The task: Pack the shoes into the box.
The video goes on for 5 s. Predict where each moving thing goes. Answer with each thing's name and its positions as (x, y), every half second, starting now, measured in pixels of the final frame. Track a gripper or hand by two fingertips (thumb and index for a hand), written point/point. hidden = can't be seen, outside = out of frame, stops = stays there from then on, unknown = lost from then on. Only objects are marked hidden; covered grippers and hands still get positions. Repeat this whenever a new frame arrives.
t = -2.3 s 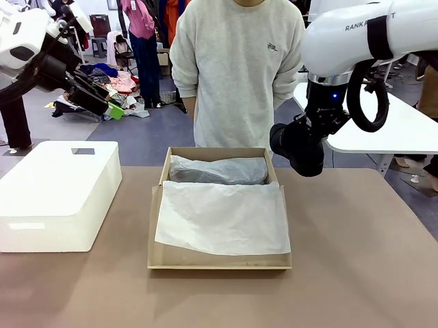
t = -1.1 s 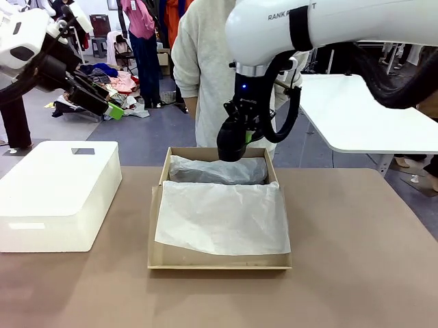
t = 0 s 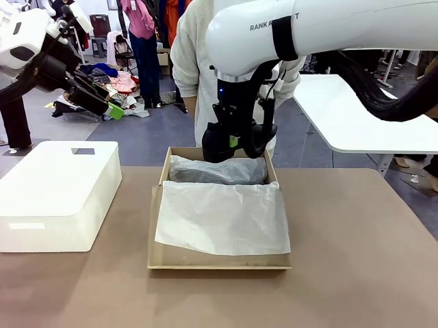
black leather shoe: (236, 141) (229, 147) (223, 150) (221, 152) (219, 158) (218, 164) (218, 169) (219, 171) (219, 180) (219, 187) (219, 187)
white tissue paper: (222, 217) (222, 217) (222, 217) (222, 217) (222, 217) (222, 217) (222, 217) (222, 217) (226, 206) (229, 196) (229, 196)
robot's right gripper: (233, 146)/(232, 145) (215, 153)/(215, 152) (206, 156)/(206, 155) (205, 159)/(204, 158) (193, 167)/(193, 166) (194, 169)/(194, 168) (196, 172)/(197, 171) (197, 176)/(197, 175) (197, 178)/(198, 174) (196, 179)/(198, 165) (196, 174)/(199, 154)

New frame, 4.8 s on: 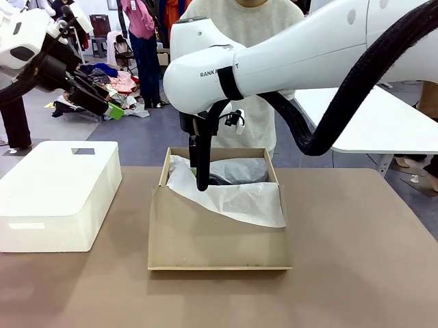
black leather shoe: (219, 187) (219, 187) (219, 187) (219, 187) (219, 187) (221, 183) (224, 179) (225, 176) (224, 177) (223, 177) (221, 184)
hand on the left: outside outside outside outside (185, 148)/(177, 154) (195, 153)/(190, 159) (204, 158)/(202, 164) (211, 163)/(209, 169) (212, 168)/(209, 174) (214, 173)/(209, 179) (211, 184)/(206, 191)
robot's right gripper: (196, 175)/(198, 156) (196, 173)/(199, 154) (201, 168)/(200, 148) (242, 141)/(223, 126) (284, 136)/(248, 131) (288, 138)/(252, 134) (289, 135)/(252, 132) (315, 119)/(278, 120) (348, 127)/(322, 138) (358, 147)/(339, 161) (358, 146)/(339, 160)

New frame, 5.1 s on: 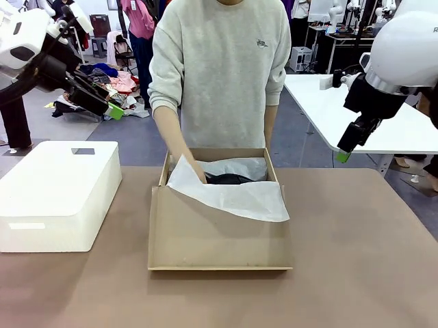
white tissue paper: (230, 194) (229, 193) (222, 162) (218, 172) stops
hand on the left: (210, 187)/(205, 193) (187, 164)/(188, 176) (184, 139)/(185, 146) (190, 152)/(185, 159) (194, 137)/(189, 142) (189, 143)/(184, 148) (187, 147)/(182, 152) (187, 150)/(184, 156) outside outside outside
hand on the right: outside (257, 123)/(259, 132) (228, 144)/(225, 158) (232, 140)/(235, 155) (248, 135)/(252, 141) (274, 165)/(280, 168) (271, 162)/(275, 167) (267, 156)/(268, 163) outside outside outside
robot's right gripper: (358, 146)/(339, 160) (343, 146)/(335, 163) (331, 150)/(335, 162) (330, 157)/(332, 161) (329, 161)/(329, 162) (328, 162)/(328, 162) (324, 168)/(324, 168) (318, 182)/(318, 182) (306, 191)/(306, 191) (306, 192)/(306, 192) (304, 195)/(304, 195)

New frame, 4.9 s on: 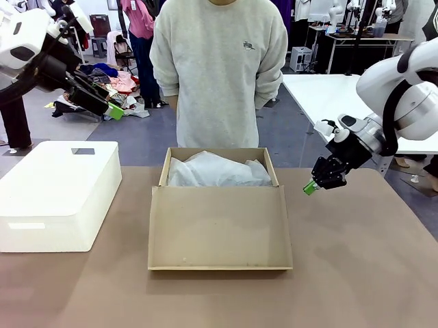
cardboard shoebox with hinged lid: (220, 209) (220, 209) (220, 209) (220, 209) (220, 208) (219, 202) (219, 196) (218, 183) (218, 166) (218, 180) (218, 182)
robot's right gripper: (305, 193)/(305, 193) (296, 201)/(297, 201) (290, 209)/(290, 209) (283, 217)/(283, 217) (279, 222)/(279, 222) (277, 222)/(278, 222) (275, 207)/(275, 207) (274, 192)/(274, 193) (273, 175)/(273, 176) (273, 169)/(273, 169) (273, 169)/(273, 169)

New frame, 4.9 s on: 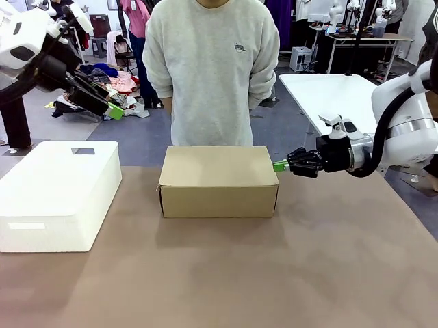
robot's left gripper: (121, 115)/(108, 96) (121, 115)/(108, 96) (121, 115)/(108, 96) (138, 104)/(126, 93) (156, 104)/(150, 102) (167, 122)/(166, 122) (167, 123)/(167, 123) (173, 127)/(173, 127) (191, 133)/(191, 133) (205, 139)/(204, 139) (212, 137)/(212, 137)
robot's right gripper: (273, 168)/(273, 169) (273, 170)/(273, 170) (278, 161)/(278, 161) (288, 157)/(291, 162) (302, 151)/(303, 163) (306, 148)/(304, 164) (307, 149)/(305, 165) (310, 144)/(305, 159) (330, 129)/(321, 148) (334, 115)/(322, 137) (335, 118)/(324, 140)

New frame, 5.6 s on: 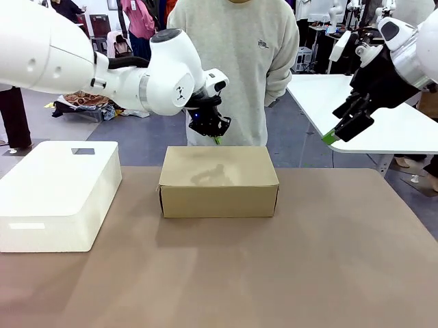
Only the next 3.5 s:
robot's left gripper: (220, 142)/(220, 142) (219, 153)/(219, 153) (219, 152)/(219, 152) (215, 137)/(215, 137) (217, 138)/(217, 138) (216, 137)/(216, 137) (194, 134)/(189, 132) (175, 127)/(158, 120)

